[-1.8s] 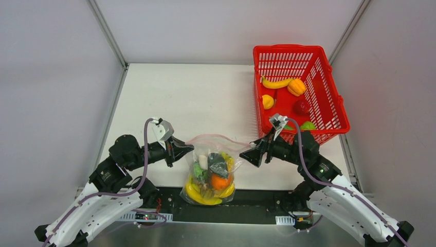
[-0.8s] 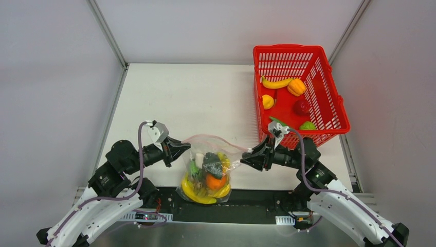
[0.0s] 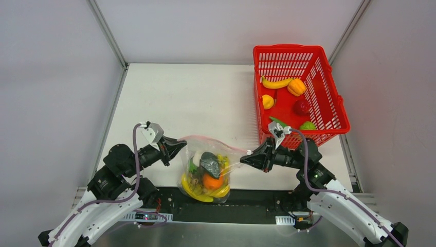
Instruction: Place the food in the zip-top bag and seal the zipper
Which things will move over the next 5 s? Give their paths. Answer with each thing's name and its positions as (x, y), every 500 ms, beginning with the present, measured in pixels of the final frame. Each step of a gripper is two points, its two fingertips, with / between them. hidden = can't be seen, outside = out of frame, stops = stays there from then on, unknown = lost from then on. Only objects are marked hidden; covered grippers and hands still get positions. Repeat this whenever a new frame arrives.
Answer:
clear zip-top bag of toy food: (207, 168) (203, 152) (205, 146) (212, 147) (214, 151) (217, 155) (217, 156) (217, 156) (218, 156) (221, 157) (223, 158)
robot's left gripper: (186, 141)/(186, 141) (176, 135)/(176, 135) (174, 133)/(174, 133) (161, 116)/(180, 129) (210, 109)/(219, 130) (238, 121)/(240, 140) (244, 128)/(245, 139) (244, 135)/(244, 138) (244, 136)/(244, 136) (239, 137)/(239, 137) (230, 135)/(230, 135)
robot's right gripper: (240, 160)/(240, 160) (236, 146)/(236, 146) (232, 140)/(232, 140) (232, 142)/(232, 142) (234, 144)/(234, 144) (236, 146)/(236, 146) (236, 146)/(236, 146) (237, 145)/(237, 145) (238, 144)/(238, 144) stops

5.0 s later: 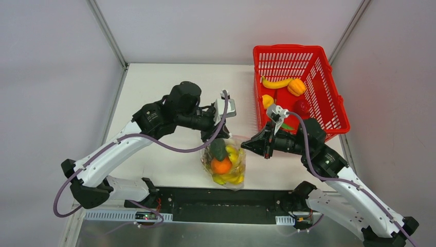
clear zip-top bag of toy food: (223, 158) (225, 156) (225, 156) (225, 155) (223, 153) (215, 159) (205, 167) (198, 173) (199, 170) (201, 156) (202, 149)
robot's left gripper: (229, 135)/(229, 135) (217, 133)/(217, 133) (202, 134)/(202, 134) (189, 133)/(189, 133) (179, 132)/(179, 132) (155, 121)/(176, 132) (133, 124)/(156, 129) (136, 127)/(158, 130) (142, 133)/(163, 135) (135, 134)/(157, 133) (148, 126)/(171, 125)
robot's right gripper: (241, 145)/(241, 145) (241, 145)/(241, 145) (243, 142)/(243, 142) (243, 141)/(243, 141) (241, 138)/(241, 138) (231, 118)/(231, 118) (211, 141)/(211, 141) (212, 181)/(213, 166) (190, 192)/(196, 180) (188, 173)/(198, 163) (223, 104)/(242, 95)

